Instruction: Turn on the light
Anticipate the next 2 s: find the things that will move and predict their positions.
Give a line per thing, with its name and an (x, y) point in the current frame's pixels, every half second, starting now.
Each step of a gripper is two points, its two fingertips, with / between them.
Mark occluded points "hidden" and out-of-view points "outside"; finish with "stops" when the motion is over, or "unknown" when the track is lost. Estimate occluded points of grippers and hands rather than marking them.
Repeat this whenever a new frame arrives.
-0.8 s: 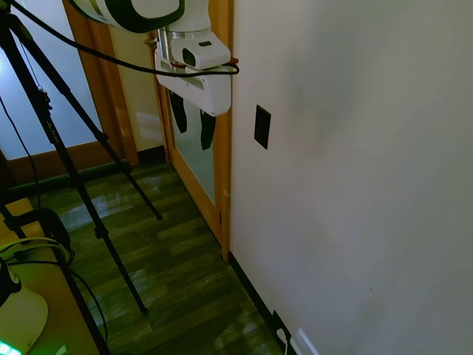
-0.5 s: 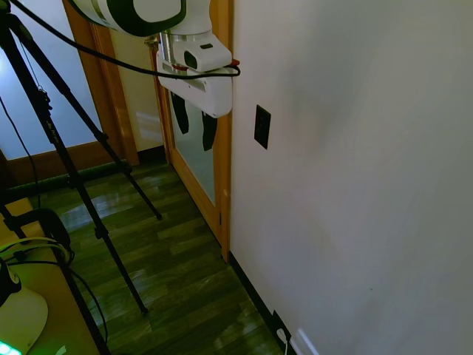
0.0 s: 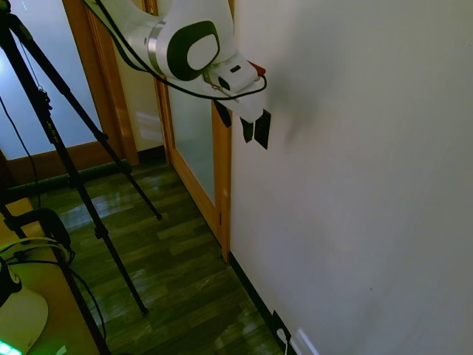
robot gripper: (228, 126)/(248, 143) (242, 124)/(262, 139) (248, 126)/(262, 138) (252, 129)/(261, 137) (256, 131)/(260, 135)

